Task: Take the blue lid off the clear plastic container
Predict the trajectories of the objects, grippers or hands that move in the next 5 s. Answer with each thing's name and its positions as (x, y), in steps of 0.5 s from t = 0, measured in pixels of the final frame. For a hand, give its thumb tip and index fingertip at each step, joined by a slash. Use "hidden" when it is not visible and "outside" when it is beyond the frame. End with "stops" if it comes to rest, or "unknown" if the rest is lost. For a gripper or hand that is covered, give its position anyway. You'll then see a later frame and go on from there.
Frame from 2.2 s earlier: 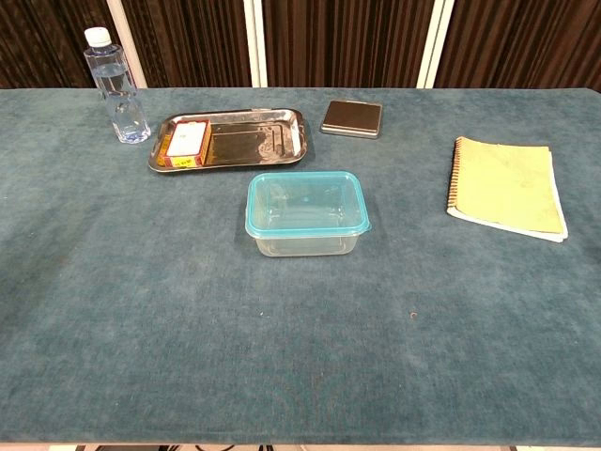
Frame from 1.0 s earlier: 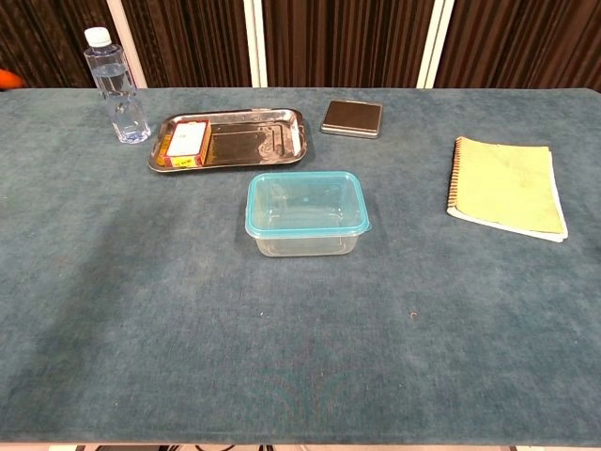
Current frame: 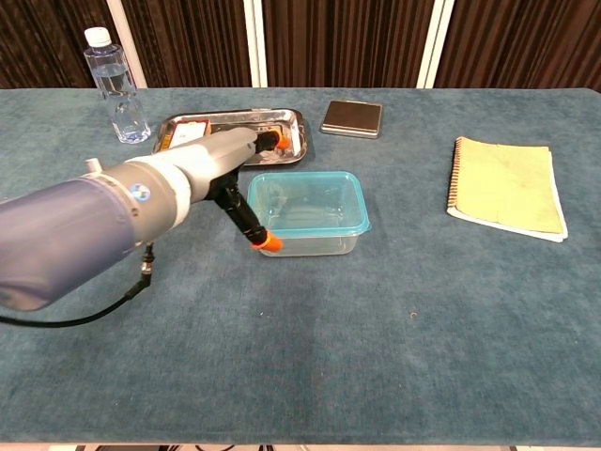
blue plastic lid: (307, 203) (307, 203) (310, 201) (317, 202) (325, 197) (337, 207) (351, 225) (362, 252) (366, 260) (372, 262) (370, 257)
clear plastic container: (307, 215) (307, 215) (310, 214) (317, 215) (324, 208) (336, 216) (349, 234) (360, 261) (365, 268) stops
left robot hand: (281, 248)/(289, 145) (301, 245)/(305, 148) (313, 248)/(313, 155) (324, 250)/(321, 158) (325, 245)/(341, 148) (328, 255)/(360, 156) (335, 274)/(379, 173) (346, 302)/(391, 201) (351, 311)/(396, 210) (358, 313)/(402, 213) (358, 308)/(400, 209)
right robot hand: outside outside outside outside outside outside (571, 299)/(542, 171) (495, 318)/(477, 193) (449, 315)/(443, 195) (429, 304)/(428, 190) (426, 306)/(426, 196)

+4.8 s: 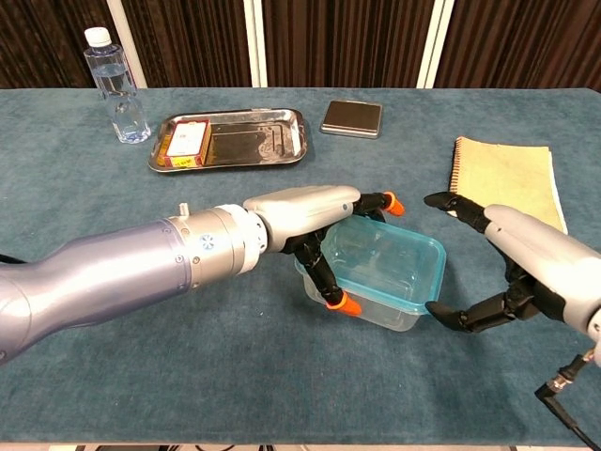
blue plastic lid: (373, 261) (366, 252) (370, 254) (373, 259) (375, 260) (376, 261) (371, 253) (370, 255) (366, 250) (373, 249) (371, 242)
left robot hand: (361, 312)/(403, 212) (354, 303)/(395, 204) (359, 306)/(401, 205) (361, 311)/(404, 210) (363, 314)/(405, 212) (363, 317)/(407, 216) (362, 314)/(402, 215) (361, 317)/(401, 219) (360, 321)/(403, 225) (361, 317)/(406, 212) (354, 315)/(404, 206)
right robot hand: (426, 305)/(424, 199) (426, 308)/(427, 191) (424, 314)/(425, 196) (424, 318)/(427, 200) (421, 317)/(426, 199) (419, 315)/(431, 199) (414, 297)/(434, 183) (412, 292)/(436, 180) (406, 258)/(437, 157) (435, 274)/(455, 169) (433, 265)/(451, 157)

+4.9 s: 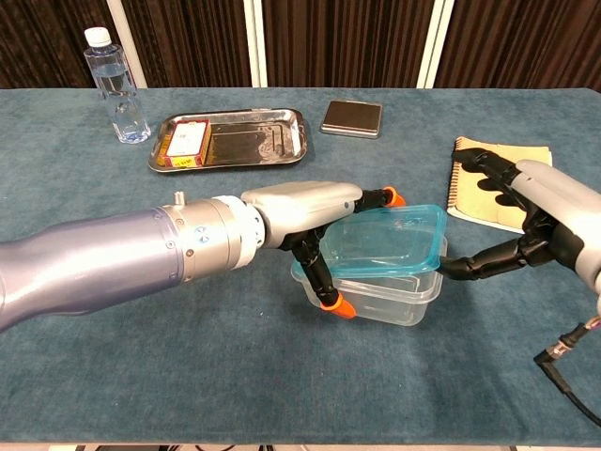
blue plastic lid: (371, 242) (370, 242) (371, 243) (349, 239) (371, 226) (374, 224) (405, 224) (418, 218) (402, 192) (431, 183) (428, 190)
clear plastic container: (369, 269) (367, 267) (368, 267) (347, 259) (368, 253) (371, 255) (389, 288) (390, 308) (385, 315) stops
left robot hand: (355, 316)/(404, 207) (351, 313)/(404, 205) (348, 311)/(408, 204) (323, 303)/(389, 201) (340, 295)/(409, 191) (340, 296)/(414, 193) (334, 294)/(414, 196) (317, 264)/(391, 164) (272, 216)/(340, 106) (197, 178)/(263, 58) (135, 157)/(200, 31)
right robot hand: (433, 264)/(452, 156) (431, 272)/(448, 162) (439, 269)/(434, 192) (417, 260)/(422, 196) (395, 268)/(399, 196) (406, 259)/(399, 209) (414, 234)/(407, 212) (418, 211)/(415, 196) (412, 175)/(409, 167) (444, 173)/(439, 159) (462, 168)/(467, 108)

